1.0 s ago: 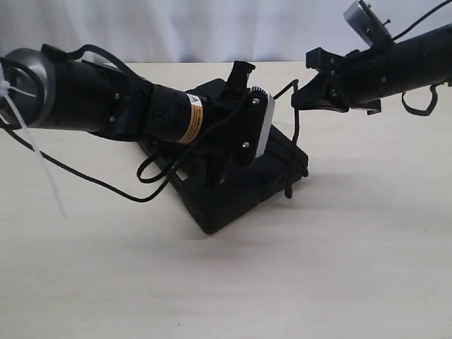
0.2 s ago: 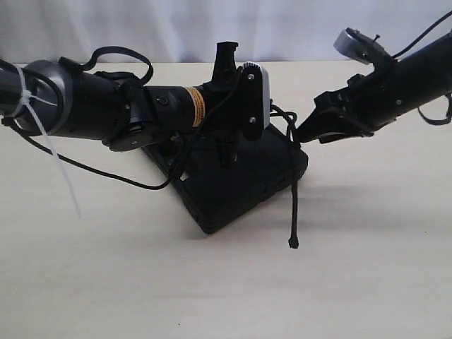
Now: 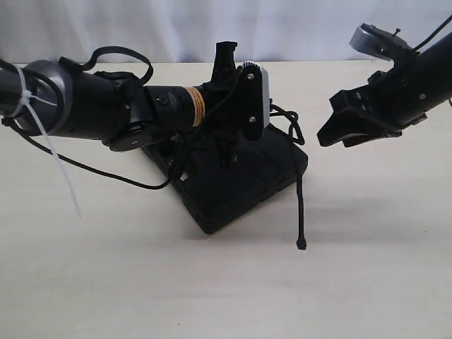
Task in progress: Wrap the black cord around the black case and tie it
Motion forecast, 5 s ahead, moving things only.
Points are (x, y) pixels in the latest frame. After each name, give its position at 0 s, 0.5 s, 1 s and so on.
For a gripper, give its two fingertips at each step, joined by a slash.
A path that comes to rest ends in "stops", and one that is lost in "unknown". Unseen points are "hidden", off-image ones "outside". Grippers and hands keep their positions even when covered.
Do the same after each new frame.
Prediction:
black plastic case: (223, 155) (223, 155) (223, 157) (223, 163) (222, 165) (201, 164) (170, 164) (140, 164) stops
black cord: (286, 148) (287, 147) (282, 136) (266, 113) (262, 106) (261, 113) (260, 123) (258, 133) (266, 144) (270, 150) (272, 152)
robot's left gripper: (270, 106)/(270, 108) (270, 106)/(270, 108) (232, 80)/(233, 84) (171, 106)/(195, 122) (147, 167)/(174, 169) (142, 161)/(157, 161) (88, 153)/(99, 153) (85, 150)/(95, 148) (86, 146)/(96, 143) stops
robot's right gripper: (317, 140)/(341, 143) (282, 173)/(302, 172) (291, 142)/(294, 142) (300, 34)/(303, 34) (301, 37)/(305, 37) (326, 44)/(329, 44) (431, 71)/(434, 71) (449, 116)/outside (440, 169)/(443, 170) (432, 188)/(435, 189) (432, 188)/(435, 189)

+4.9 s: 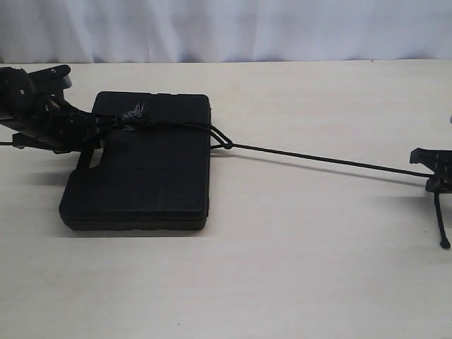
robot's left gripper: (86, 144)/(96, 142) (75, 133)/(101, 127) (55, 80)/(84, 75) (23, 104)/(23, 104) outside outside outside outside outside outside outside
robot's right gripper: (432, 188)/(435, 189) (436, 186)/(439, 187) (427, 178)/(451, 189) (431, 114)/(434, 114) outside outside outside outside stops

